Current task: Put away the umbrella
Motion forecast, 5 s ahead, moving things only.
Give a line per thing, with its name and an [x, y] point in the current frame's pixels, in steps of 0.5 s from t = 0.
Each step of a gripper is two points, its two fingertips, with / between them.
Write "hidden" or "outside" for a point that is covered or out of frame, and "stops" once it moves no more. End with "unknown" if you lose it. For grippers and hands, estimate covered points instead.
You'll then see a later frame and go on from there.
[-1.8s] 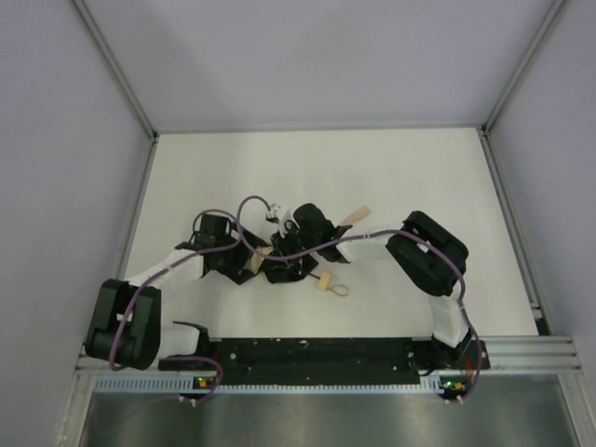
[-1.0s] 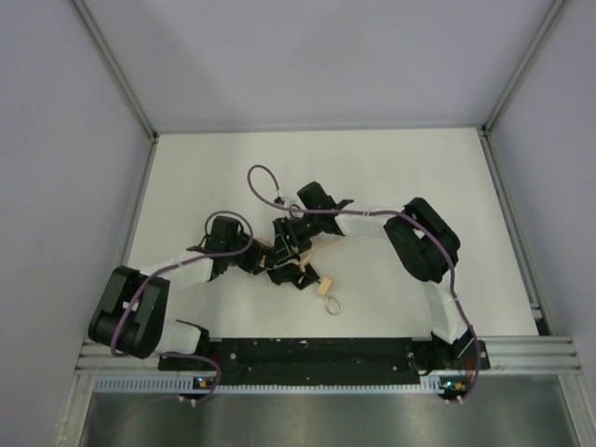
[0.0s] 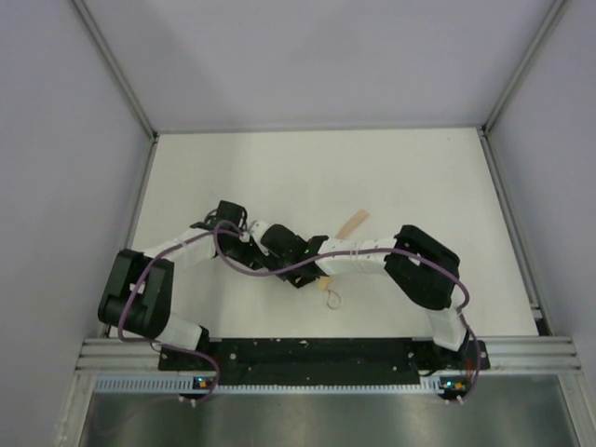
black and beige folding umbrella: [291, 264] [292, 262] [294, 257] [294, 255] [294, 247] [294, 240] [294, 235] [293, 232] [292, 231] [292, 230] [291, 221]
robot's left gripper: [269, 265]/[274, 254] [258, 272]/[271, 246] [268, 258]/[279, 238] [274, 244]/[277, 237] [280, 229]/[283, 224] [284, 216]/[286, 213] [285, 214]/[287, 210] [285, 213]/[286, 211] [279, 216]/[282, 213] [278, 217]/[281, 214] [277, 201]/[278, 197]
robot's right gripper: [278, 268]/[285, 257] [279, 266]/[285, 258] [279, 268]/[283, 265] [279, 261]/[286, 259] [321, 229]/[339, 239] [330, 250]/[343, 273] [328, 225]/[337, 252] [319, 189]/[319, 189] [318, 174]/[318, 174] [324, 175]/[324, 175] [322, 191]/[322, 191]

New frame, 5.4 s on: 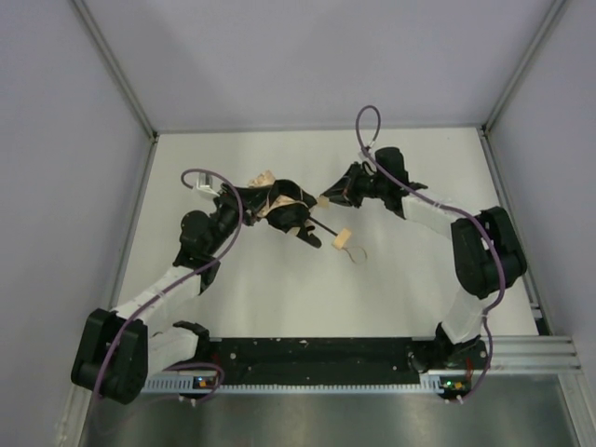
black and beige folding umbrella: [291, 208] [291, 207] [297, 221] [306, 239] [310, 245] [304, 253] [296, 260] [295, 261] [293, 263] [288, 266] [286, 269]
robot's left gripper: [276, 192]/[275, 187] [278, 193]/[278, 187] [287, 203]/[290, 199] [297, 219]/[300, 216] [303, 227]/[307, 223] [293, 243]/[297, 239] [281, 242]/[287, 238] [281, 242]/[287, 239] [279, 245]/[285, 240] [273, 251]/[281, 246] [268, 254]/[275, 248]
robot's right gripper: [321, 198]/[321, 198] [323, 196]/[323, 196] [328, 182]/[328, 182] [385, 231]/[385, 231] [356, 203]/[359, 203] [347, 195]/[367, 195] [311, 239]/[329, 228] [320, 245]/[321, 245] [315, 247]/[315, 247] [304, 229]/[304, 229] [291, 236]/[312, 227]

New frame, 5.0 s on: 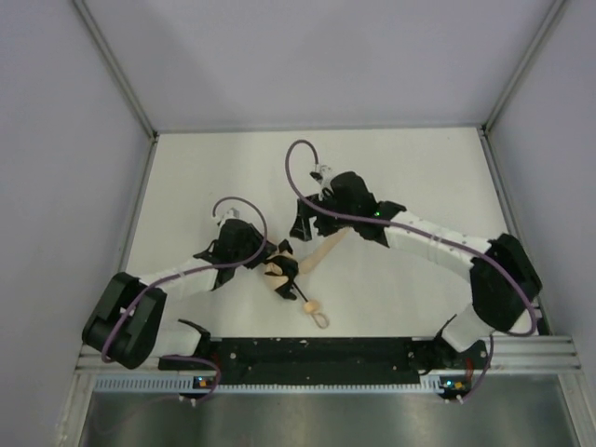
black and beige folding umbrella: [286, 269] [285, 269] [283, 267] [281, 261] [277, 258] [275, 270] [275, 272] [277, 274] [278, 276] [275, 280] [273, 282]
robot's left gripper: [268, 254]/[276, 248] [267, 256]/[274, 249] [266, 256]/[273, 249] [252, 251]/[257, 242] [248, 246]/[258, 230] [248, 273]/[260, 247] [253, 282]/[262, 254] [261, 270]/[267, 259] [259, 270]/[264, 261] [255, 274]/[260, 264] [256, 276]/[260, 266]
robot's right gripper: [291, 235]/[313, 226] [269, 268]/[285, 245] [269, 271]/[280, 253] [262, 253]/[262, 253] [274, 239]/[274, 239] [270, 260]/[270, 260] [267, 266]/[267, 266] [268, 267]/[268, 267] [265, 259]/[281, 250] [261, 282]/[275, 257] [258, 282]/[269, 261]

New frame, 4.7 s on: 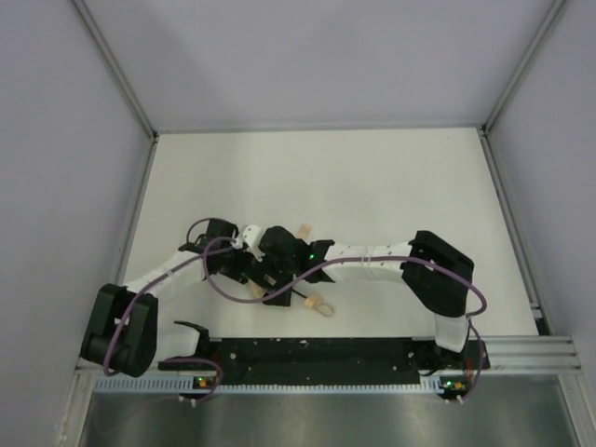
black and beige folding umbrella: [274, 281] [273, 283] [274, 282] [275, 278] [280, 277] [283, 276] stops
robot's left gripper: [255, 276]/[260, 266] [256, 276]/[261, 266] [257, 274]/[262, 264] [253, 277]/[263, 250] [258, 277]/[267, 252] [264, 273]/[268, 262] [264, 270]/[269, 259] [264, 273]/[269, 261] [265, 272]/[269, 260] [250, 274]/[258, 245] [261, 281]/[271, 253]
robot's right gripper: [259, 284]/[273, 258] [258, 282]/[268, 263] [266, 273]/[267, 270] [263, 275]/[266, 270] [270, 277]/[272, 275] [272, 276]/[274, 275] [271, 273]/[286, 260] [271, 281]/[285, 262] [275, 273]/[279, 268] [271, 275]/[276, 269] [275, 279]/[278, 277]

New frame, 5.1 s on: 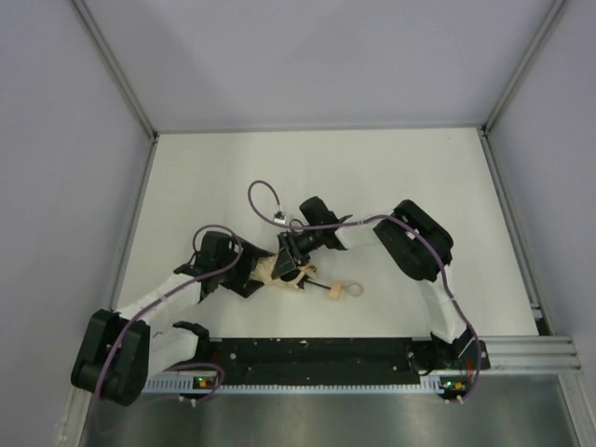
black and beige folding umbrella: [287, 274] [293, 277] [292, 277] [291, 278] [290, 278] [290, 278] [291, 267] [291, 244] [292, 212] [294, 185] [296, 178]
robot's left gripper: [262, 283]/[272, 255] [278, 282]/[282, 261] [275, 278]/[277, 267] [274, 279]/[277, 267] [271, 282]/[277, 262] [270, 283]/[278, 264] [267, 278]/[271, 268] [267, 257]/[270, 247] [273, 213]/[273, 203] [274, 183]/[273, 173] [277, 178]/[275, 168]
robot's right gripper: [275, 279]/[278, 277] [278, 280]/[282, 278] [283, 272]/[295, 263] [283, 288]/[294, 268] [288, 276]/[290, 272] [287, 284]/[289, 280] [280, 285]/[291, 276] [303, 225]/[326, 224] [333, 220]/[347, 244] [314, 230]/[320, 258] [306, 225]/[310, 253]

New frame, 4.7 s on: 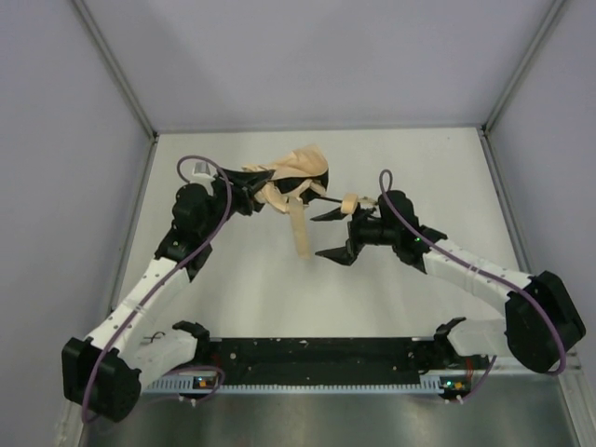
black and beige folding umbrella: [295, 182] [296, 175] [299, 186] [305, 215] [306, 222] [307, 247] [302, 267] stops
robot's left gripper: [275, 181]/[274, 172] [277, 175]/[275, 165] [288, 180]/[286, 170] [289, 219]/[290, 207] [285, 224]/[290, 213] [284, 248]/[292, 238] [278, 269]/[285, 261] [276, 273]/[283, 265] [282, 265]/[289, 257] stops
robot's right gripper: [312, 223]/[316, 252] [304, 226]/[307, 249] [293, 211]/[293, 211] [304, 174]/[304, 174] [305, 180]/[305, 180] [296, 221]/[296, 221] [294, 246]/[294, 246] [300, 243]/[300, 243] [290, 260]/[306, 241] [287, 272]/[300, 251] [292, 269]/[295, 265]

